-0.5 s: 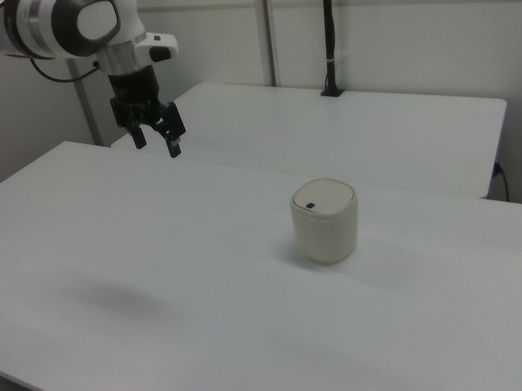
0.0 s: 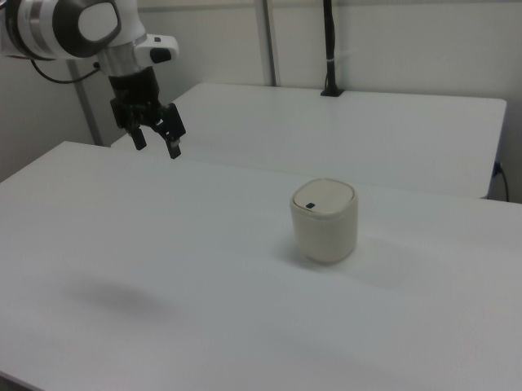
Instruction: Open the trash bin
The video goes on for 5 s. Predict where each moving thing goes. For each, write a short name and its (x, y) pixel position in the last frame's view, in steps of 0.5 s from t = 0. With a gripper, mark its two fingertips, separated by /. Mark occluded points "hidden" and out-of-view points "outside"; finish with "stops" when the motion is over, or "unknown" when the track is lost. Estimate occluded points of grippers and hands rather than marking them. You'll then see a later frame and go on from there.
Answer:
gripper: (176, 156)/(145, 149) (179, 156)/(147, 148) (206, 154)/(175, 148) (260, 153)/(254, 150) (300, 173)/(300, 173) (310, 195)/(310, 195) (314, 203)/(314, 203) (316, 204)/(316, 204) (320, 188)/(320, 188) (276, 144)/(276, 143) (202, 141)/(199, 139)

